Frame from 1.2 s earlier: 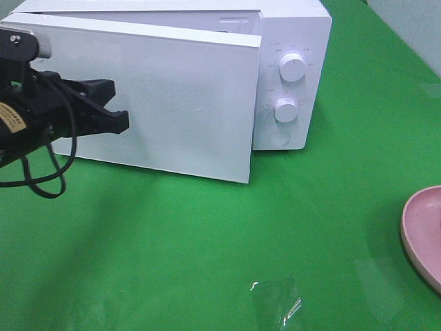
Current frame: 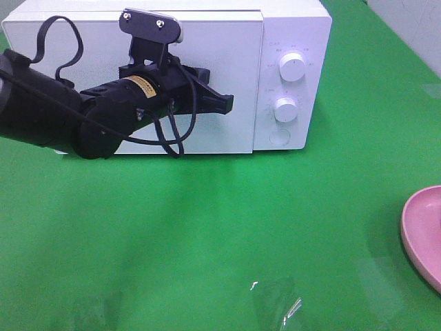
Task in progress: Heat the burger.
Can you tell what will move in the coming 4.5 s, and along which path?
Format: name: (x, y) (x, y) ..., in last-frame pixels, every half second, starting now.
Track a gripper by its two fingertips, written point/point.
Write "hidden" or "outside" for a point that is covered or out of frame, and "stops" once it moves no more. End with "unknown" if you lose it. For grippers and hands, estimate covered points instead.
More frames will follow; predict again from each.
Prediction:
black robot gripper: (209, 75)/(232, 103) (214, 78)/(239, 105) (220, 102)/(239, 125) (218, 164)/(216, 203) (105, 144)/(108, 199) (8, 100)/(19, 162) outside outside outside outside

